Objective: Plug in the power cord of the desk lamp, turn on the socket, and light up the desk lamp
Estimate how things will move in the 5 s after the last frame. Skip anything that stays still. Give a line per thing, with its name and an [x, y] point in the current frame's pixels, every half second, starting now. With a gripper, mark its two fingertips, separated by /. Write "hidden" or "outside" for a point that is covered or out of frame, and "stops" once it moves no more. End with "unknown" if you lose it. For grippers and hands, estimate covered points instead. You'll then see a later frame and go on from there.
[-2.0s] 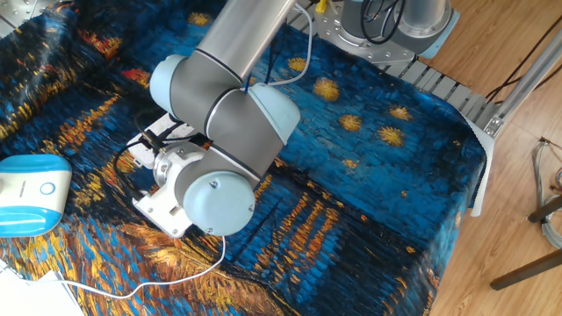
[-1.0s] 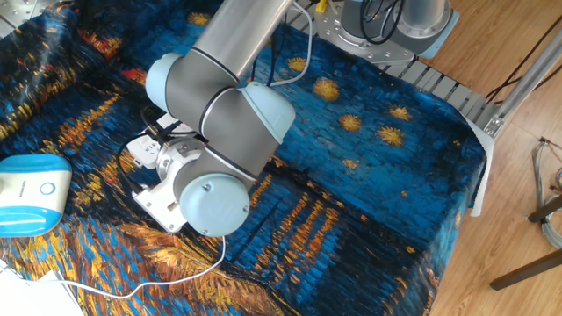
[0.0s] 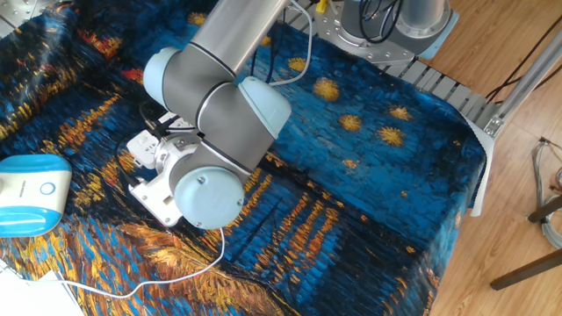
gripper: [175, 145]/[166, 134] [179, 140]/[171, 131] [183, 135]/[176, 126] [187, 128]/[186, 127] [183, 141]/[183, 141] [172, 152]/[171, 152] [172, 145]/[172, 144] [187, 146]/[187, 146] [187, 148]/[187, 148] [174, 137]/[173, 137] [199, 139]/[198, 139]

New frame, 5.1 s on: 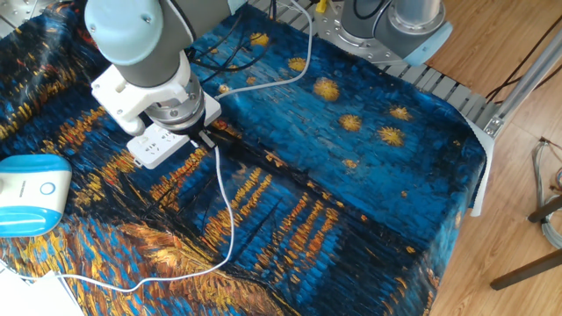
white lamp plug: [203, 141] [206, 143] [210, 146] [210, 146] [209, 147] [204, 146] [183, 140] [172, 136] [162, 132] [154, 130] [152, 130]
gripper: [200, 139]/[199, 138] [204, 140]/[204, 140] [207, 143]/[207, 142] [202, 143]/[201, 142] [210, 144]/[209, 143] [198, 143]/[197, 143] [176, 137]/[175, 137] [170, 144]/[170, 144] [159, 135]/[159, 134] [150, 129]/[150, 129] [151, 130]/[151, 130]

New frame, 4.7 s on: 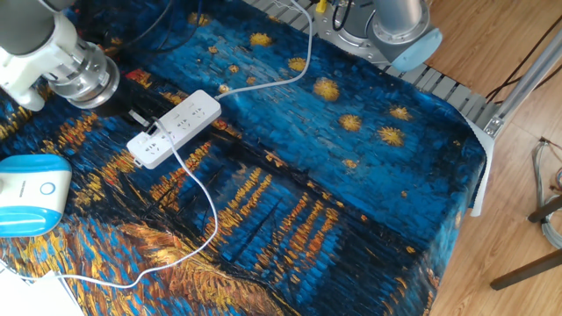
white lamp plug: [153, 129] [151, 131] [149, 133] [147, 135] stops
gripper: [151, 129]/[150, 129] [152, 132]/[151, 132] [148, 135]/[148, 134] [147, 139]/[146, 138] [148, 139]/[147, 139] [149, 137]/[149, 137] [148, 138]/[148, 137] [147, 139]/[147, 139] [148, 141]/[148, 141] stops

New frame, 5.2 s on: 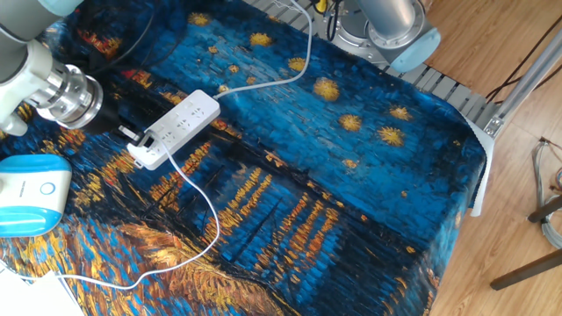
white power strip: [174, 129] [174, 129] [174, 129] [169, 130] [169, 130] [165, 129] [160, 127] stops
gripper: [146, 146]/[146, 145] [143, 148]/[143, 148] [140, 152]/[140, 151] [137, 156]/[137, 155] [139, 156]/[139, 155] [137, 151]/[137, 151] [139, 145]/[134, 142] [147, 147]/[134, 140] [137, 146]/[126, 140] [129, 145]/[117, 140] [123, 144]/[112, 138]

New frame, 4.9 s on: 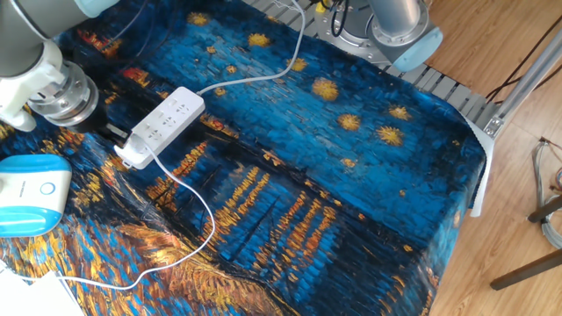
gripper: [126, 145]/[114, 139] [117, 140]/[105, 135] [111, 139]/[101, 134] [115, 137]/[114, 136] [119, 137]/[119, 136] [124, 138]/[124, 138] [128, 139]/[128, 139] [130, 141]/[130, 141] [132, 141]/[131, 141] stops

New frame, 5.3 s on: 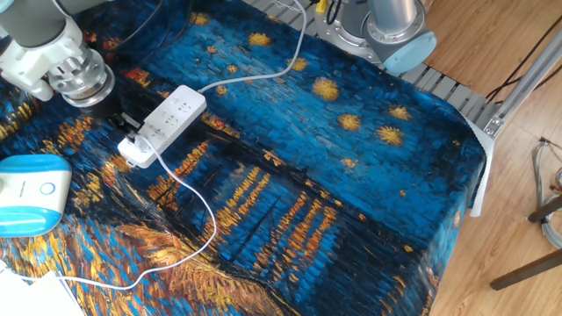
gripper: [136, 139]/[136, 139] [136, 139]/[136, 139] [135, 136]/[135, 136] [130, 133]/[130, 133] [126, 130]/[126, 130] [127, 125]/[127, 124] [130, 114]/[130, 114] [128, 112]/[127, 112] [113, 115]/[112, 115] [93, 123]/[92, 123] [86, 132]/[86, 131]

